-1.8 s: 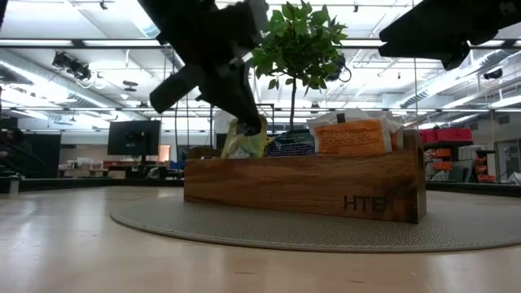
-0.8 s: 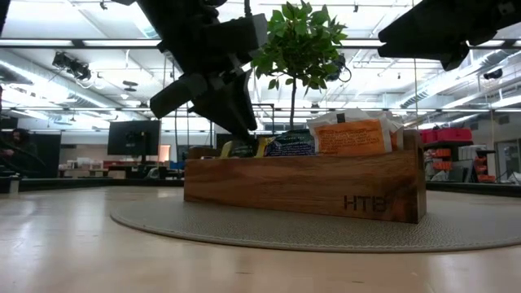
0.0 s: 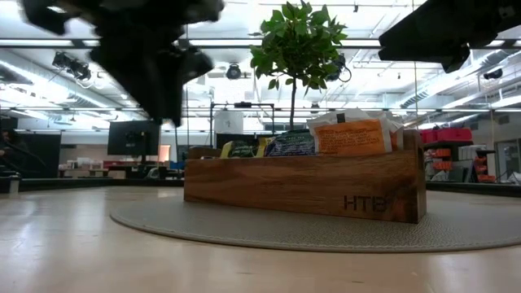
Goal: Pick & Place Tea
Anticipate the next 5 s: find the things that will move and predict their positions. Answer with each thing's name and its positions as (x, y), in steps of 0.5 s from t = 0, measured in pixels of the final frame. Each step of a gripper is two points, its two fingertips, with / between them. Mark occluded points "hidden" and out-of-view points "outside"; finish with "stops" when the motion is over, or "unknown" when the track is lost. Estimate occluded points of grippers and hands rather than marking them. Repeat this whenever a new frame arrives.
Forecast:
yellow tea packet: hidden hidden hidden hidden hidden hidden hidden hidden hidden (49, 125) (160, 87)
robot's left gripper: (180, 123)/(163, 121) (153, 64)/(124, 49) (105, 45)/(81, 24) outside outside outside outside outside outside (45, 130)/(45, 130) (181, 70)/(181, 70)
robot's right gripper: (381, 42)/(380, 55) (381, 43)/(380, 56) outside/(384, 16) outside/(368, 3) outside outside/(370, 4) outside/(369, 7) outside/(370, 9) outside/(367, 13) outside/(368, 14) outside/(364, 19)

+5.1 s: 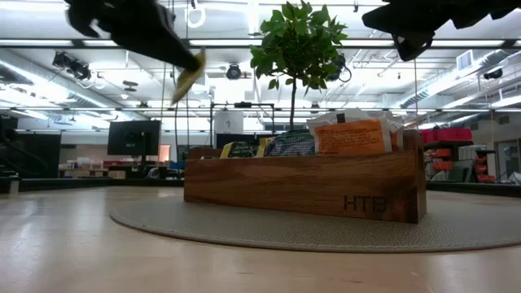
yellow tea packet: (188, 77) (218, 109) (234, 131) (238, 140) (239, 146) (240, 153) stops
robot's left gripper: (196, 66)/(196, 66) (228, 105)/(228, 105) (246, 101)/(246, 101) (242, 135)/(242, 136) (242, 135)/(242, 137) (241, 131)/(234, 144) (253, 111)/(247, 110) (236, 35)/(229, 23) (157, 73)/(152, 68) (134, 82)/(129, 78) (129, 73)/(124, 68)
robot's right gripper: outside/(364, 21) (382, 1)/(365, 25) (382, 3)/(366, 26) (384, 11)/(367, 34) (380, 17)/(365, 38) (380, 17)/(365, 38) (380, 6)/(365, 29) outside (402, 25)/(385, 44) (426, 8)/(398, 32) (435, 54)/(410, 71)

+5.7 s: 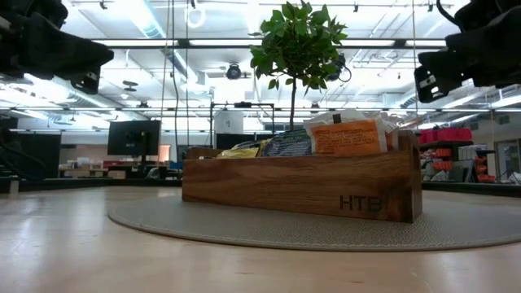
robot's left gripper: (113, 54)/(108, 50) (111, 48)/(106, 45) (110, 49)/(105, 45) (117, 65)/(113, 63) (118, 61)/(113, 59) stops
robot's right gripper: (447, 42)/(420, 59) (442, 65)/(421, 77) (451, 51)/(429, 64) (449, 57)/(427, 70) stops

